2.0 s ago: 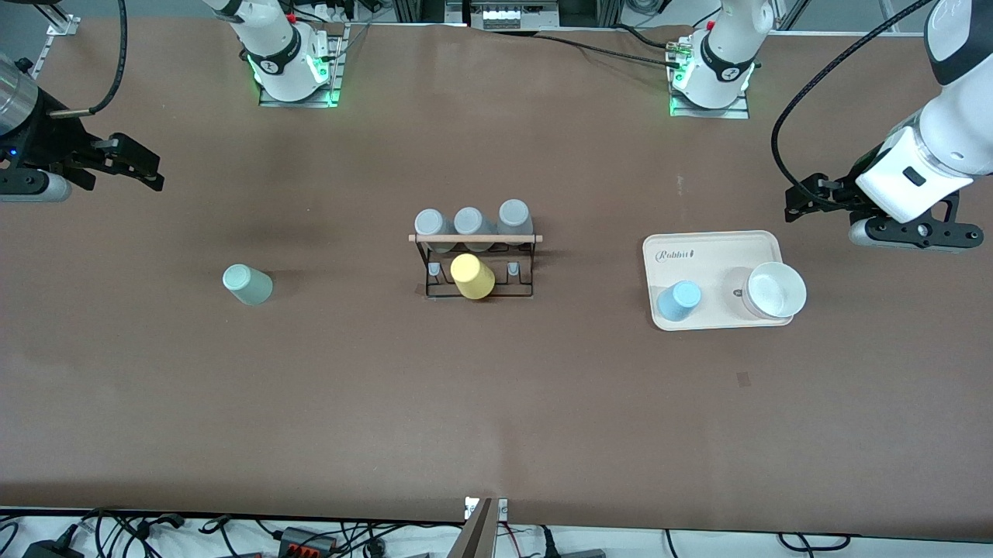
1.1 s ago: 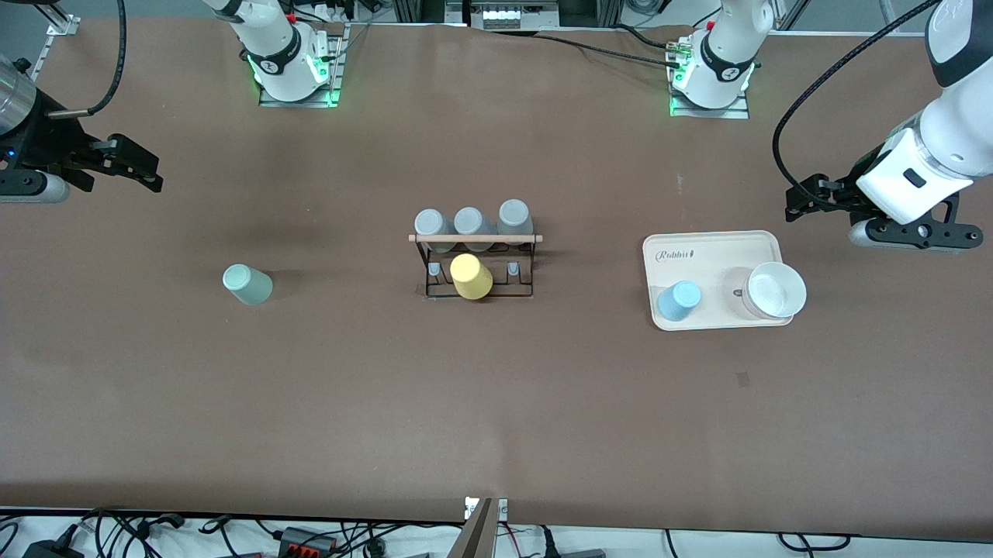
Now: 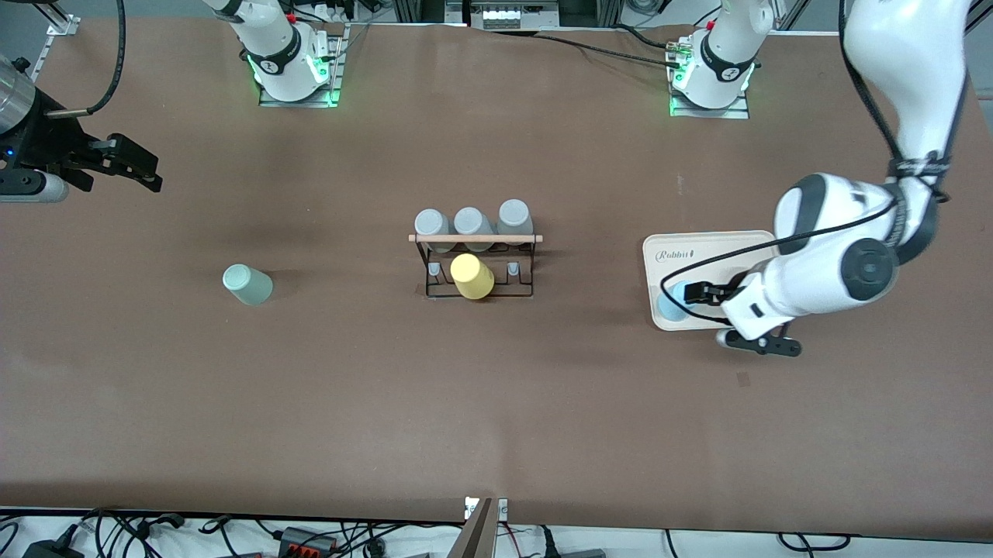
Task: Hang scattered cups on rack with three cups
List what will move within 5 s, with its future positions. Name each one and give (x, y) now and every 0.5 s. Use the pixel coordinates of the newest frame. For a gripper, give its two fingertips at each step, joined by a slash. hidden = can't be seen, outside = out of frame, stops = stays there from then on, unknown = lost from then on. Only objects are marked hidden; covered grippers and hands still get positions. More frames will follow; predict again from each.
light blue cup: (678, 301) (678, 301) (678, 301) (678, 301) (675, 298) (669, 293) (596, 272) (550, 269) (533, 271) (525, 274) (517, 270)
robot's left gripper: (688, 299)/(732, 306) (670, 300)/(710, 307) (664, 294)/(704, 301) (668, 295)/(700, 301) (670, 297)/(697, 302) (669, 289)/(700, 296) (594, 272)/(623, 267) (538, 270)/(567, 261) (524, 269)/(554, 261) (517, 271)/(546, 264) (512, 280)/(542, 274)
robot's right gripper: (93, 185)/(156, 186) (95, 187)/(157, 187) (96, 188)/(159, 189) (96, 188)/(159, 189) (95, 191)/(157, 192) (97, 194)/(159, 195) (94, 195)/(157, 196) (83, 194)/(146, 197) (88, 200)/(149, 203) (167, 272)/(216, 273) (206, 285)/(249, 286)

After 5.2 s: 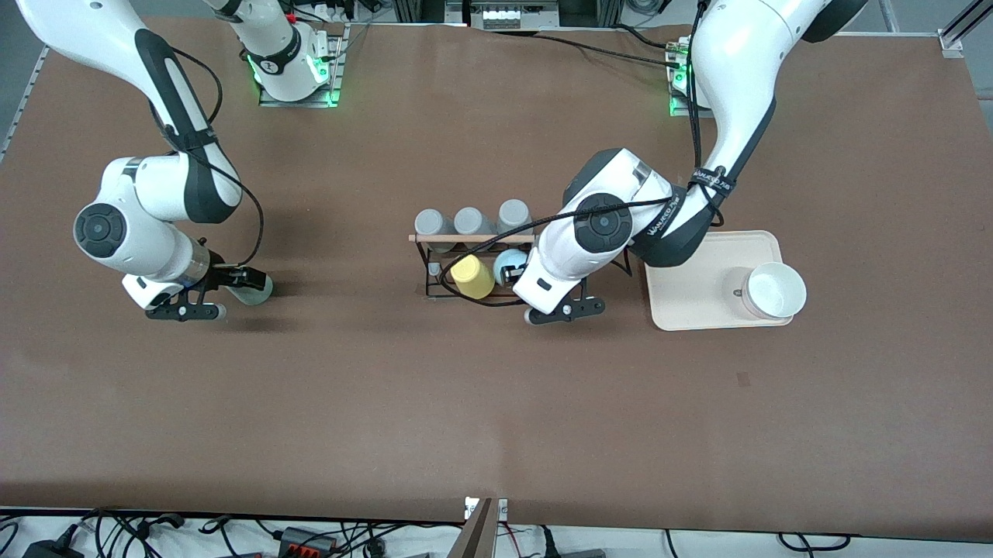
pale green cup: (248, 284) (248, 284) (248, 284) (243, 290) (274, 290) (329, 285) (381, 281) (433, 276) stops
robot's left gripper: (512, 281)/(543, 276) (556, 303)/(602, 290) (715, 284)/(767, 276) (757, 243)/(813, 242) (763, 237)/(820, 237) stops
robot's right gripper: (216, 285)/(258, 286) (219, 282)/(261, 282) (216, 280)/(257, 279) (220, 283)/(248, 283) (236, 284)/(270, 282) (333, 275)/(366, 277) (390, 268)/(424, 272) (409, 266)/(441, 270) (403, 267)/(444, 273) (374, 286)/(423, 293) (220, 294)/(275, 304)

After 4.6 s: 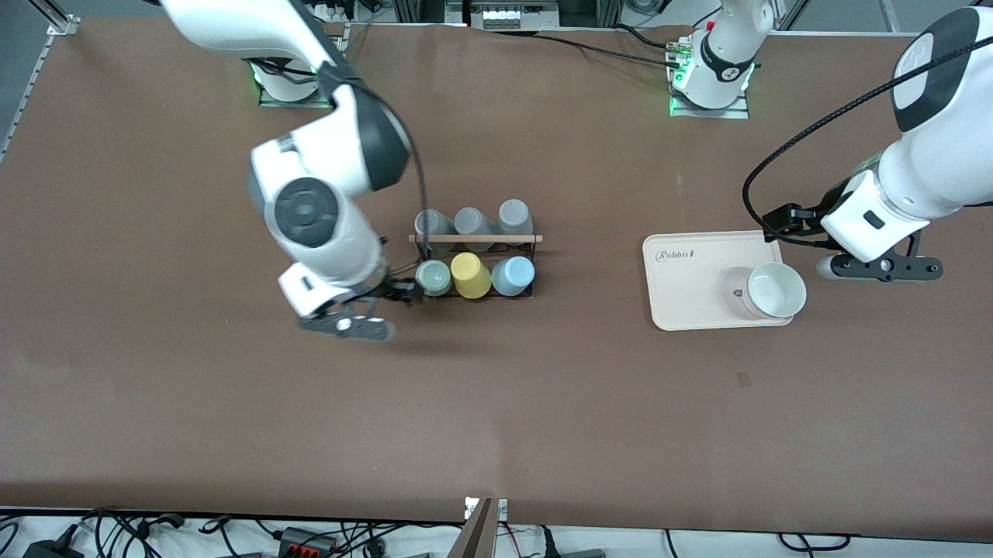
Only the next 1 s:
robot's right gripper: (356, 293)/(406, 301) (196, 289)/(251, 299) (93, 237)/(152, 245)

